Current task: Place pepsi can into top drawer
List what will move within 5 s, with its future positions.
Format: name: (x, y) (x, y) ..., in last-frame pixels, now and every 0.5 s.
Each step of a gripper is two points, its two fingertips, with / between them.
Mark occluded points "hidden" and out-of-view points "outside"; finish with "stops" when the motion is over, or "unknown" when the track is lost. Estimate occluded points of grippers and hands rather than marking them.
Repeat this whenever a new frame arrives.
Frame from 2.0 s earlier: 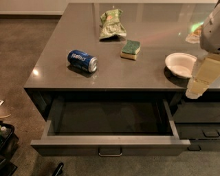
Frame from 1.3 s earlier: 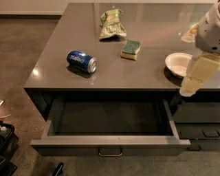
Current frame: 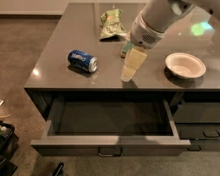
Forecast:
robot gripper: (125, 79)/(127, 37) (117, 75)/(127, 37) (107, 68)/(120, 35) (102, 65)/(115, 34) (100, 67)/(114, 35) (88, 71)/(106, 40) (76, 75)/(94, 45) (68, 77)/(84, 48) (67, 77)/(81, 50) (70, 74)/(81, 51) (72, 70)/(81, 52)

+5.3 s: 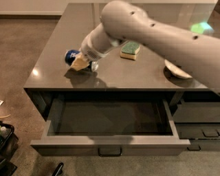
blue Pepsi can: (81, 61) (95, 73) (109, 86) (120, 96) (123, 100) (124, 113) (122, 123) (120, 121) (118, 118) (117, 116) (116, 117)
robot gripper: (74, 68)/(81, 53) (87, 79)/(95, 64) (100, 91)/(109, 74) (110, 99)/(120, 83) (113, 103)/(123, 87) (114, 115)/(124, 101) (113, 124)/(122, 113) (111, 121)/(121, 111) (110, 118)/(119, 108) (109, 117)/(118, 107) (107, 118)/(118, 106)

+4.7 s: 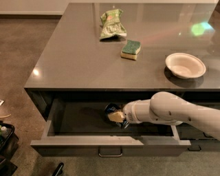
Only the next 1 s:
blue Pepsi can: (117, 116) (117, 120) (119, 129)
robot gripper: (109, 117)/(118, 107) (106, 119)/(119, 106) (102, 125)/(120, 105)

